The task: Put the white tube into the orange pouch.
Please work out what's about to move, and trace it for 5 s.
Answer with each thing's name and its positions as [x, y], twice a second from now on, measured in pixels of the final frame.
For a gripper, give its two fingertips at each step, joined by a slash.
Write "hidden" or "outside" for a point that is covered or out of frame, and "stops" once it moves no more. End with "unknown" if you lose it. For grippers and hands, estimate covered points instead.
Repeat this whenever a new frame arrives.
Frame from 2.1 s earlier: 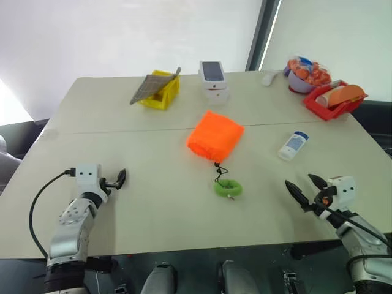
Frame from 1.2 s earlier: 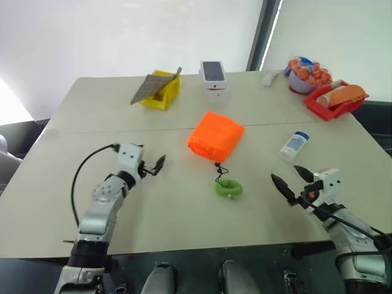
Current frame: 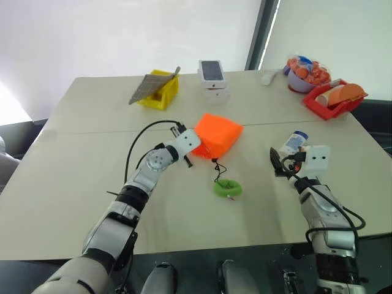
white tube with blue cap: [293, 146] [293, 146] [286, 143] [254, 147] [214, 168] [214, 155] [213, 146] [213, 148] hidden hidden hidden
orange drawstring pouch: [215, 136] [216, 137] [215, 137] [216, 138] [216, 139] [212, 137] [208, 136] [207, 145] [196, 149] [193, 152] [195, 154]
green pull ring: [228, 188] [228, 188] [228, 188] [228, 188] [228, 188] [228, 187] [226, 184] [226, 182] stops
left gripper: [198, 140]/[200, 145] [197, 143]/[198, 146] [198, 143]/[200, 146] [200, 144]/[202, 146] [204, 142]/[205, 145] [207, 144]/[208, 146] [211, 152]/[212, 153] [214, 159]/[215, 161] [209, 163]/[210, 165] [208, 163]/[208, 165] [199, 159]/[200, 161]
right gripper: [271, 147]/[299, 146] [272, 149]/[301, 150] [276, 149]/[294, 149] [250, 158]/[268, 153] [215, 180]/[231, 171] [213, 165]/[229, 159] [209, 155]/[226, 148] [211, 156]/[227, 145] [199, 158]/[212, 142] [194, 167]/[207, 152] [197, 180]/[213, 156]

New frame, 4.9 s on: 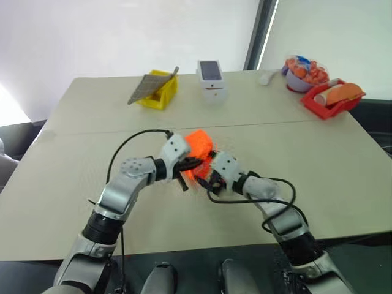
orange drawstring pouch: [195, 154] [193, 154] [195, 154] [201, 159] stops
green pull ring: [225, 179] [225, 179] [232, 178] [265, 174] [272, 164] [275, 159] [267, 160] [266, 160] [274, 161] [281, 165] [281, 170]
left gripper: [202, 159]/[203, 162] [186, 157]/[187, 159] [181, 148]/[194, 162] [176, 137]/[189, 149] [198, 141]/[212, 162] [220, 145]/[230, 168] [232, 155]/[236, 177] [237, 159]/[239, 181] [235, 154]/[240, 177] [234, 153]/[240, 175] [243, 154]/[246, 176]
right gripper: [194, 176]/[210, 153] [210, 192]/[223, 170] [226, 181]/[232, 176] [258, 174]/[265, 171] [268, 162]/[275, 160] [272, 156]/[278, 155] [264, 157]/[270, 156] [263, 158]/[269, 157] [270, 159]/[277, 158] [277, 162]/[284, 161] [276, 168]/[283, 167]

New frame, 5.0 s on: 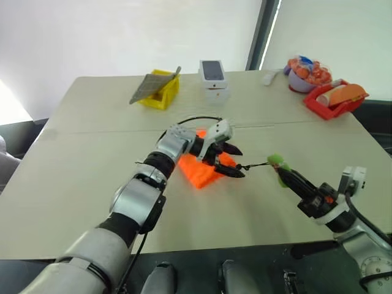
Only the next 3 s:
orange drawstring pouch: [203, 159] [203, 159] [202, 159] [201, 160] [197, 160] stops
green pull ring: [281, 170] [275, 170] [268, 164] [266, 157] [273, 156] [263, 163] [249, 173]
left gripper: [243, 154]/[246, 176] [239, 166]/[241, 186] [239, 170]/[238, 172] [224, 173]/[223, 175] [213, 178]/[212, 180] [201, 168]/[204, 178] [193, 149]/[200, 170]
right gripper: [276, 168]/[283, 167] [271, 168]/[278, 167] [266, 162]/[273, 161] [268, 153]/[275, 151] [275, 151]/[282, 150] [265, 159]/[278, 155] [249, 170]/[271, 160]

